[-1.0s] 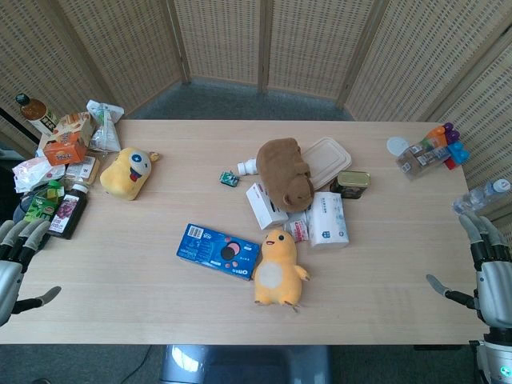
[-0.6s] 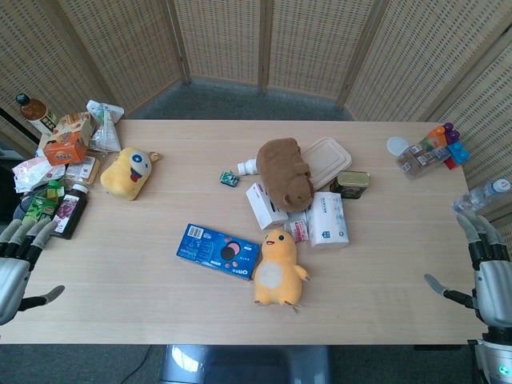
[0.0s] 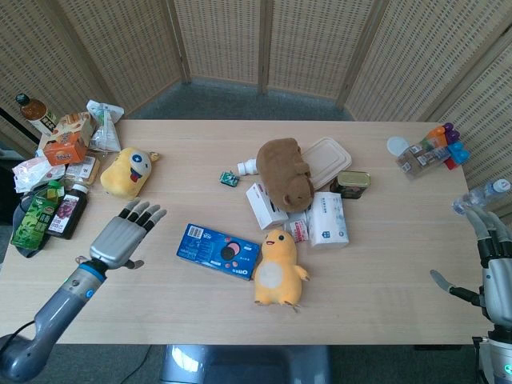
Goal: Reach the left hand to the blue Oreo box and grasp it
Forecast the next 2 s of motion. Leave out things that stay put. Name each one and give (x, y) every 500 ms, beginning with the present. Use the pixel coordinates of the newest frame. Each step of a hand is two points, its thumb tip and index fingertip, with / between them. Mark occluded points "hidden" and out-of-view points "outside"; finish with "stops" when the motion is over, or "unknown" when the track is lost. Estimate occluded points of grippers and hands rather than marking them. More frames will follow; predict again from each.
blue Oreo box: (218, 252) (218, 252) (221, 250) (225, 240) (226, 206)
left robot hand: (143, 262)/(166, 210) (190, 266)/(214, 221) (203, 265)/(224, 229) (208, 255)/(227, 220) (206, 222)/(232, 174)
right robot hand: (431, 271)/(466, 210) (436, 269)/(474, 209) (437, 269)/(477, 208) (437, 269)/(478, 208) (434, 271)/(472, 209)

